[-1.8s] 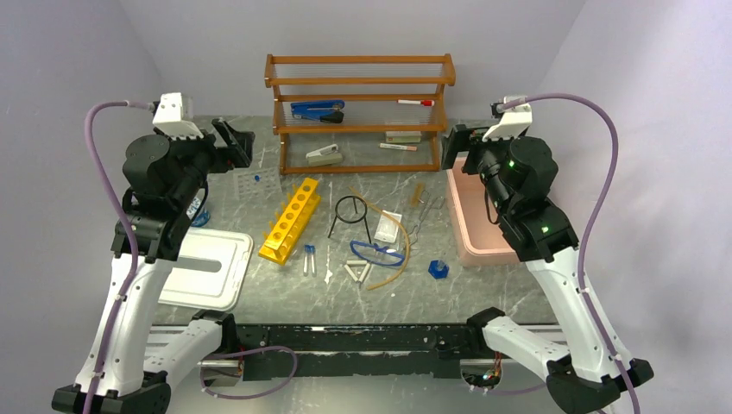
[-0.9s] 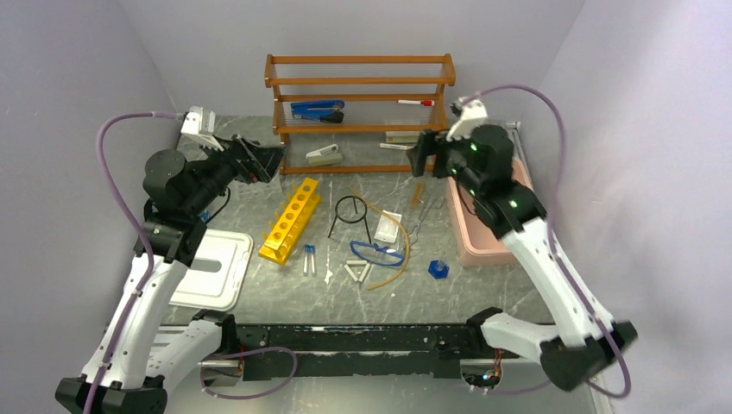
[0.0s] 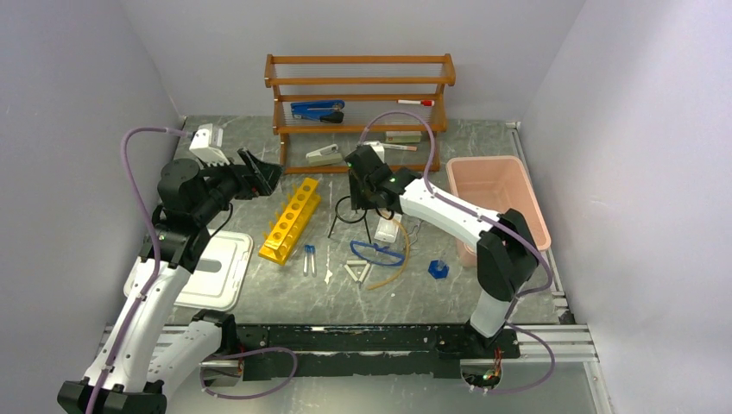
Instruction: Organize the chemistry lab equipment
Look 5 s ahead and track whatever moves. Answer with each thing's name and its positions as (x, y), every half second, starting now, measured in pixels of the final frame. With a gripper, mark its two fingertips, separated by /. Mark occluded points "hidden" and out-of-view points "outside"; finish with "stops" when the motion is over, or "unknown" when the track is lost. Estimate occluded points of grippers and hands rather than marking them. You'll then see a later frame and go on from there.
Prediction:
black wire tripod stand: (350, 216) (345, 208) (360, 176) (424, 139) (480, 157) (474, 184) (471, 192) (468, 188) stops
robot's left gripper: (257, 168)/(283, 166) (256, 169)/(283, 168) (250, 164)/(278, 161) (248, 155)/(276, 154) (253, 156)/(280, 155) (254, 156)/(281, 156) (257, 149)/(285, 149) (262, 150)/(289, 149) (259, 144)/(289, 143) (277, 158)/(306, 166) (284, 182)/(309, 186)
robot's right gripper: (356, 203)/(370, 201) (359, 203)/(359, 203) (355, 165)/(356, 165) (462, 123)/(462, 123) (500, 162)/(500, 162) (491, 185)/(491, 185) (484, 192)/(484, 193) (473, 183)/(481, 189) (482, 168)/(499, 180) (420, 175)/(438, 180) (411, 224)/(423, 225)

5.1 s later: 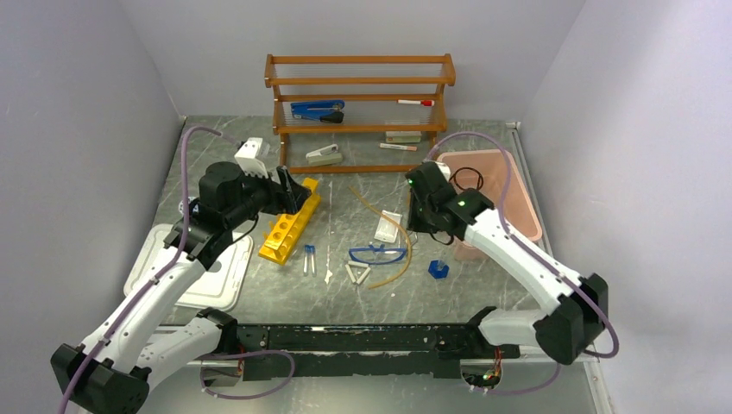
robot's right gripper: (410, 224)/(416, 225) (400, 216)/(406, 216) (396, 215)/(400, 216) (397, 206)/(399, 206) (405, 165)/(407, 165) (451, 135)/(453, 135) (503, 167)/(505, 168) (503, 177)/(505, 176) (498, 188)/(499, 187) (489, 202)/(491, 202) (488, 206)/(494, 205)

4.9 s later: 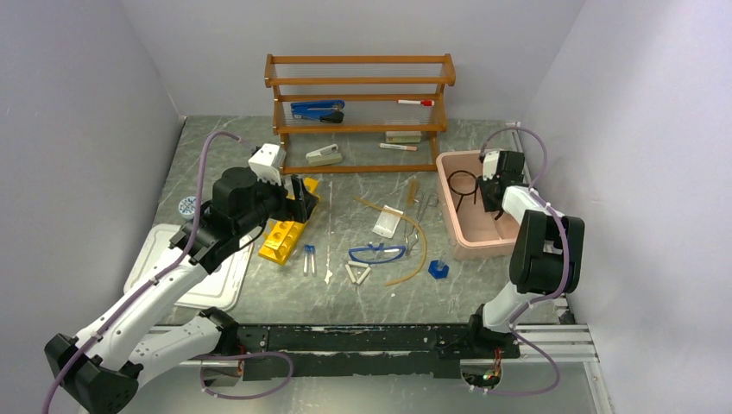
graduated cylinder with blue base: (439, 262) (439, 262) (439, 262) (439, 262) (439, 262) (432, 245) (425, 227) (414, 196) (415, 204) (416, 208) (440, 196)
robot's left gripper: (289, 191)/(317, 198) (290, 191)/(318, 198) (319, 191)/(342, 206) (397, 223)/(409, 244) (446, 239)/(458, 260) (457, 244)/(459, 248) (440, 210)/(443, 214) (413, 156)/(416, 157) (420, 173)/(423, 173) (416, 171)/(419, 171) (383, 151)/(401, 153)
robot's right gripper: (488, 206)/(494, 204) (497, 192)/(507, 191) (502, 189)/(516, 196) (484, 193)/(495, 202) (497, 196)/(508, 207) (500, 194)/(510, 206) (478, 185)/(494, 191) (436, 185)/(454, 182) (407, 191)/(417, 188) (407, 196)/(411, 195) (427, 181)/(433, 180)

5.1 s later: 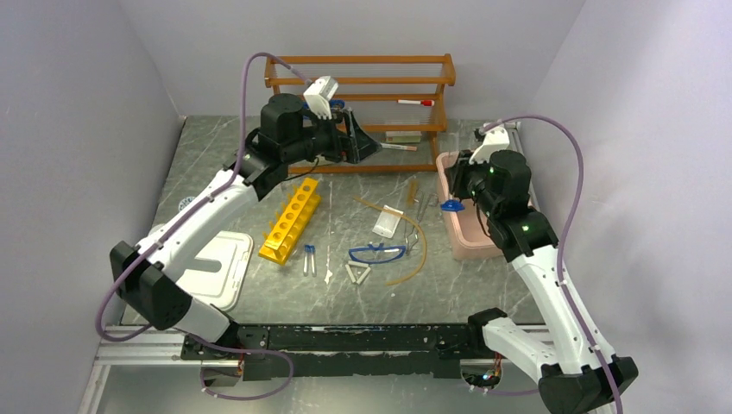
graduated cylinder with blue base: (453, 190) hidden hidden (492, 207) (491, 214) stops
robot's left gripper: (359, 144)/(382, 148) (346, 180)/(367, 185) (350, 183)/(370, 188) (350, 183)/(370, 189) (349, 175)/(369, 183) (348, 176)/(369, 185) (342, 176)/(366, 185) (328, 175)/(353, 184) (331, 212)/(349, 216) (348, 236)/(360, 240) (354, 250)/(362, 254)
robot's right gripper: (448, 170)/(455, 169) (482, 184)/(489, 183) (494, 193)/(501, 193) (490, 194)/(496, 193) (488, 202)/(494, 201) (489, 198)/(500, 197) (497, 164)/(509, 168) (414, 157)/(428, 159) (392, 233)/(406, 234) (395, 240)/(406, 247) (390, 246)/(406, 254)

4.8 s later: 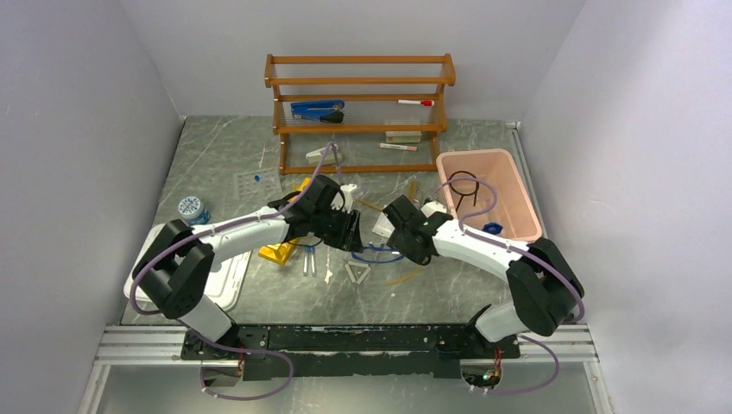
blue safety glasses: (376, 254) (373, 253) (371, 253) (366, 253) (367, 251) (368, 250) (368, 250) (369, 250) (371, 243) (372, 237) (372, 233)
robot's left gripper: (353, 247)/(363, 250) (352, 252)/(362, 256) (349, 253)/(358, 257) (342, 244)/(353, 248) (337, 241)/(350, 244) (346, 235)/(356, 238) (346, 236)/(355, 238) (356, 237)/(360, 238) (358, 232)/(360, 232) (362, 215)/(363, 216) (364, 211)/(366, 212)
robot's right gripper: (394, 246)/(409, 255) (384, 245)/(398, 251) (379, 246)/(396, 251) (382, 251)/(391, 253) (384, 262)/(397, 266) (378, 247)/(391, 249) (373, 245)/(386, 246) (369, 241)/(381, 242) (369, 237)/(383, 236) (365, 231)/(377, 228) (362, 226)/(379, 223)

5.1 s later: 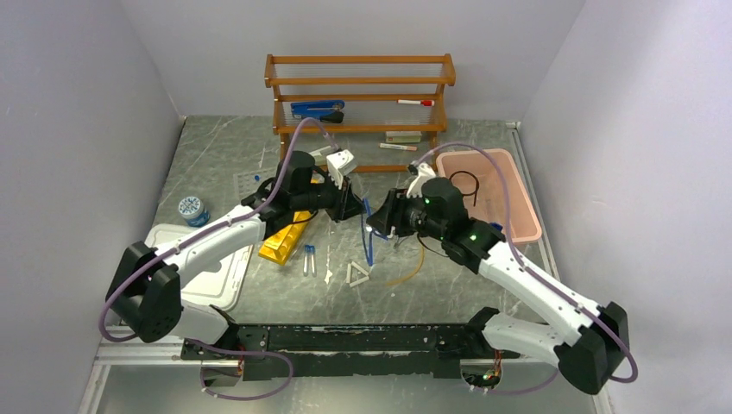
blue safety glasses: (372, 232) (374, 229) (373, 220) (426, 198) (481, 176) hidden (485, 222) stops
robot's left gripper: (365, 207)/(366, 208) (368, 203)/(369, 205) (365, 193)/(373, 204) (349, 183)/(363, 195) (344, 186)/(358, 197) (343, 189)/(358, 200) (343, 195)/(357, 205) (343, 196)/(357, 206) (338, 196)/(354, 205) (331, 199)/(349, 204) (320, 198)/(340, 201)
robot's right gripper: (368, 219)/(383, 218) (375, 206)/(383, 205) (382, 201)/(382, 201) (435, 163)/(435, 163) (498, 166)/(498, 166) (504, 196)/(504, 196) (505, 199)/(505, 199) (500, 187)/(505, 187) (487, 184)/(498, 187) (419, 201)/(434, 203) (397, 234)/(410, 234)

